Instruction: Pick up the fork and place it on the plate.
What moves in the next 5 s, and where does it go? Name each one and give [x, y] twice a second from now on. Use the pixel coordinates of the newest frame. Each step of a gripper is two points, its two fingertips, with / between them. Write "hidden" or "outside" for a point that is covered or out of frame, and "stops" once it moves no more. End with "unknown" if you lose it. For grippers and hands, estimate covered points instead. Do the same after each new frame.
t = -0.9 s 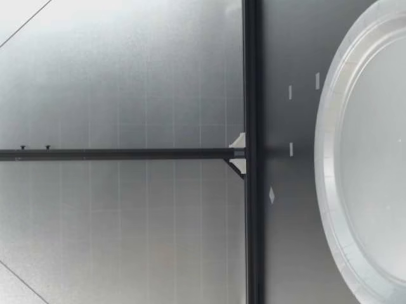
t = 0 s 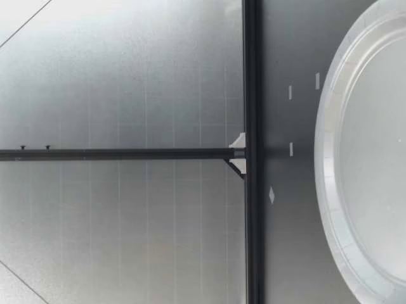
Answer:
silver fork: hidden hidden hidden hidden hidden hidden hidden hidden [5, 298] [34, 226] [40, 198]
left gripper: outside outside outside outside outside outside outside outside outside [34, 191]/[56, 191] [36, 180]/[55, 180]
right gripper: outside outside outside outside outside outside outside outside outside [1, 94]/[66, 102] [25, 128]/[75, 135]

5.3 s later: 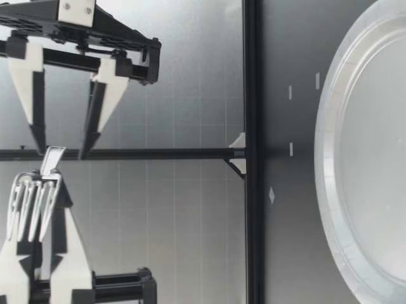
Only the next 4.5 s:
silver fork: [39, 190] [36, 180] [33, 171] [99, 127] [269, 33] [335, 8] [350, 3] [355, 7] [358, 8] [358, 8]
left gripper: [37, 172]/[55, 171] [40, 187]/[55, 187] [43, 202]/[55, 204] [70, 222]/[77, 228] [134, 247]/[133, 266] [145, 237]/[143, 257] [142, 231]/[143, 252] [144, 232]/[146, 253] [138, 226]/[142, 246] [124, 215]/[133, 234]
right gripper: [43, 155]/[81, 159] [52, 147]/[84, 151] [62, 139]/[87, 142] [68, 134]/[88, 137] outside outside outside outside outside [226, 58]/[223, 49]

